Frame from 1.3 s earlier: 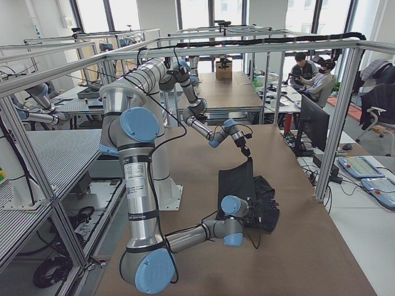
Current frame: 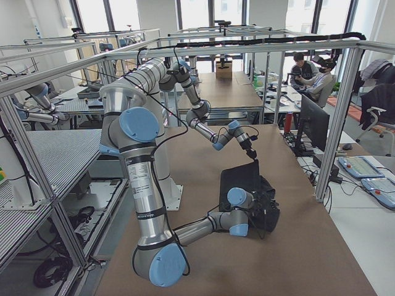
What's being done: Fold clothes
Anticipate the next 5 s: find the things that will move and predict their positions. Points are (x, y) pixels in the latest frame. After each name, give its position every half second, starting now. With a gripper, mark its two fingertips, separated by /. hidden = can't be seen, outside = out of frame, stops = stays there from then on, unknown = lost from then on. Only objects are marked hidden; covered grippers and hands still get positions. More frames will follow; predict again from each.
left gripper: (263, 199)/(264, 199) (266, 198)/(267, 198) (269, 197)/(270, 197) (271, 196)/(273, 196) (272, 194)/(273, 194) (269, 196)/(271, 197) (265, 201)/(268, 202) (257, 208)/(261, 209) (243, 216)/(248, 217) (237, 217)/(241, 218) (231, 218)/(233, 219)

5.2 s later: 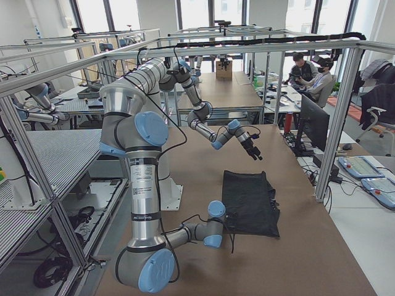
black garment: (250, 204) (240, 203) (230, 202) (223, 201) stops
left gripper: (228, 218)/(230, 220) (215, 210)/(217, 211) (202, 203)/(203, 203) (196, 200)/(198, 200) (209, 199)/(211, 200) (218, 198)/(222, 200) (219, 200)/(223, 201) (220, 202)/(224, 203) stops
right gripper: (255, 160)/(261, 160) (255, 160)/(261, 159) (255, 160)/(262, 159) (254, 160)/(260, 160) (246, 162)/(252, 162) (239, 164)/(244, 164) (233, 166)/(237, 166) (226, 168)/(230, 167) (225, 170)/(228, 169) stops

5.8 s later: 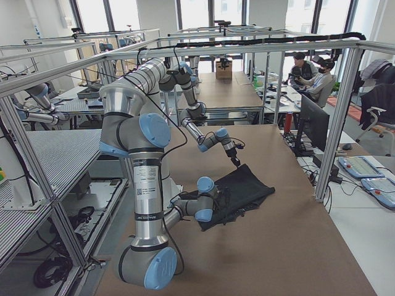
black garment: (231, 197) (240, 196) (244, 197) (248, 197) stops
right gripper: (238, 167)/(239, 166) (254, 170)/(256, 169) (263, 173)/(265, 172) (271, 176)/(273, 175) (272, 172)/(277, 174) (272, 170)/(280, 173) stops

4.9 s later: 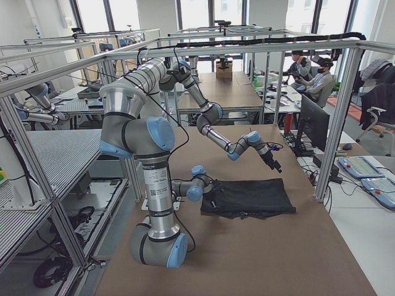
left gripper: (216, 210)/(218, 209) (217, 212)/(219, 211) (217, 213)/(219, 212) (217, 207)/(220, 206) (231, 206)/(234, 205) (246, 206)/(250, 205) (263, 205)/(266, 204) (274, 204)/(277, 203) (276, 206)/(279, 204) (278, 207)/(282, 205) (282, 208)/(284, 207)
right gripper: (273, 170)/(281, 172) (273, 170)/(281, 172) (273, 170)/(281, 172) (273, 170)/(281, 172) (273, 170)/(281, 172) (273, 170)/(281, 172) (274, 168)/(282, 171) (276, 166)/(283, 169) stops

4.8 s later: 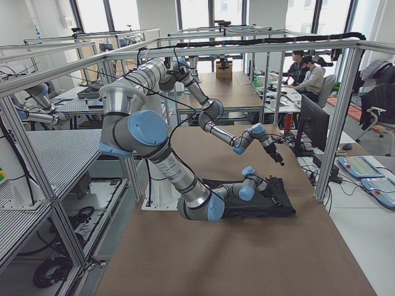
left gripper: (280, 207)/(283, 206) (284, 209)/(286, 208) (287, 211)/(289, 210) (286, 211)/(289, 209) (283, 213)/(286, 211) (277, 218)/(280, 216) (275, 223)/(277, 221) (277, 225)/(279, 224) (273, 220)/(276, 219) (270, 217)/(273, 215) (267, 219)/(270, 218)

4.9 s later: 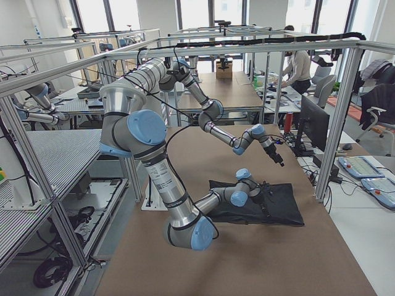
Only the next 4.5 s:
left gripper: (267, 218)/(270, 216) (266, 222)/(269, 221) (265, 226)/(267, 225) (262, 228)/(264, 227) (251, 220)/(254, 219) (240, 212)/(244, 211) (230, 204)/(234, 204) (229, 206)/(234, 206) (229, 208)/(233, 208) (228, 210)/(233, 210)

